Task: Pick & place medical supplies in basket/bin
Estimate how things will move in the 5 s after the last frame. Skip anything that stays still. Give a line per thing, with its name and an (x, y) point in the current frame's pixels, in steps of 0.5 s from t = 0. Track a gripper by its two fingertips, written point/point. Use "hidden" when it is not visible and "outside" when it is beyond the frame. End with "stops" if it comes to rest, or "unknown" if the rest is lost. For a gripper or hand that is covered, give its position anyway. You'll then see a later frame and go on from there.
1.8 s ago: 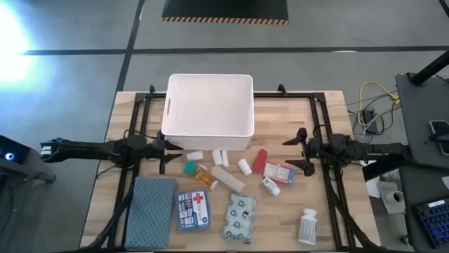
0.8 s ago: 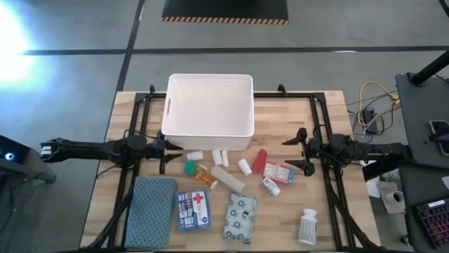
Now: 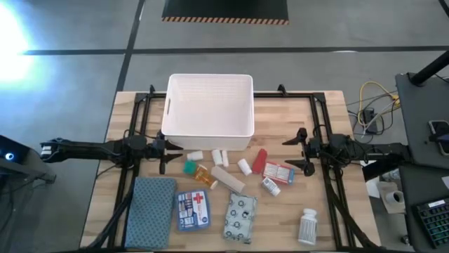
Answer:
small white pill bottle: (271, 186) (271, 186) (271, 186) (271, 186) (271, 186) (271, 186) (271, 186) (271, 186) (261, 173) (245, 114) (228, 110)
robot's right gripper: (285, 160)/(282, 145) (285, 160)/(282, 145) (284, 152)/(281, 147) (298, 122)/(292, 121) (285, 125)/(281, 125) (273, 175)/(283, 169) (265, 190)/(275, 180) (265, 191)/(272, 182) (261, 183)/(264, 180) (246, 106)/(249, 104) (223, 91)/(232, 84)

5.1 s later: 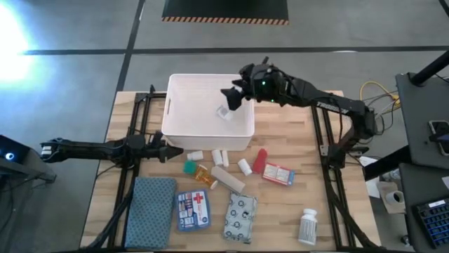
robot's left gripper: (183, 151)/(184, 152) (182, 155)/(183, 156) (175, 159)/(180, 164) (175, 173)/(182, 178) (182, 168)/(190, 168) (184, 165)/(192, 166) (184, 163)/(192, 166) (188, 165)/(196, 167) (186, 167)/(194, 169) (186, 166)/(194, 168) (184, 161)/(195, 165)
robot's right gripper: (222, 89)/(232, 82) (245, 93)/(259, 82) (253, 95)/(268, 84) (259, 93)/(275, 82) (267, 95)/(280, 80) stops

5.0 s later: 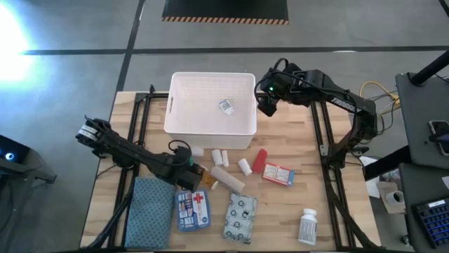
robot's left gripper: (184, 161)/(195, 165) (178, 165)/(190, 164) (184, 164)/(195, 161) (186, 165)/(197, 162) (185, 166)/(194, 166) (182, 158)/(194, 161) (194, 159)/(203, 168) (194, 158)/(202, 166) (193, 160)/(200, 166) (197, 167)/(201, 171) (203, 120)/(209, 126)

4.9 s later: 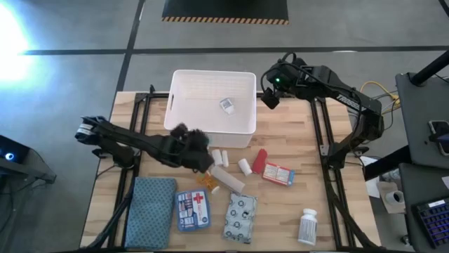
robot's left gripper: (203, 135)/(208, 141) (203, 98)/(211, 106) (194, 135)/(199, 149) (201, 156)/(205, 169) (203, 147)/(207, 159) (201, 150)/(204, 162) (202, 150)/(205, 162) (205, 158)/(207, 170) (206, 163)/(208, 170) (200, 164)/(202, 173) (206, 102)/(210, 110)

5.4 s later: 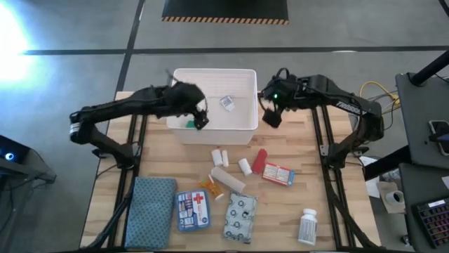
blue first aid kit: (193, 209) (193, 209) (193, 209) (193, 209) (196, 204) (199, 199) (201, 196) (202, 195) (199, 196) stops
amber pill bottle: (206, 182) (206, 182) (206, 182) (206, 182) (204, 178) (203, 170) (203, 162) stops
robot's left gripper: (199, 100)/(208, 111) (181, 165)/(187, 177) (188, 207)/(192, 214) (178, 222)/(186, 226) (180, 216)/(188, 220) (184, 205)/(192, 210) (180, 203)/(188, 207) (180, 204)/(188, 208) (184, 204)/(191, 208) stops
robot's right gripper: (266, 112)/(275, 96) (264, 137)/(270, 121) (277, 162)/(283, 149) (258, 191)/(263, 185) (235, 198)/(243, 193) (214, 207)/(223, 201) (208, 212)/(219, 206) (207, 198)/(219, 193) (202, 201)/(211, 194) (195, 204)/(202, 194) (197, 205)/(203, 194)

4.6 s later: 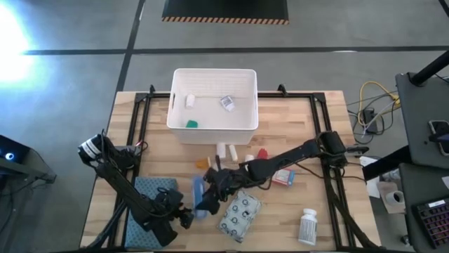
blue first aid kit: (199, 197) (197, 198) (198, 199) (201, 199) (203, 198) (206, 196) (210, 195) (213, 193) (216, 125) (221, 105) (218, 119)
robot's left gripper: (184, 204)/(192, 210) (184, 204)/(191, 209) (189, 201)/(195, 207) (191, 198)/(197, 205) (192, 195)/(198, 203) (194, 192)/(200, 199) (192, 189)/(199, 197) (185, 201)/(191, 209) (179, 217)/(184, 224) (188, 191)/(194, 197) (196, 169)/(201, 179)
robot's right gripper: (195, 207)/(201, 196) (199, 200)/(208, 190) (200, 192)/(211, 184) (195, 198)/(206, 189) (200, 199)/(212, 189) (200, 202)/(212, 192) (205, 205)/(216, 194) (213, 200)/(219, 192) (207, 142)/(213, 137) (222, 98)/(231, 96) (235, 109)/(244, 96)

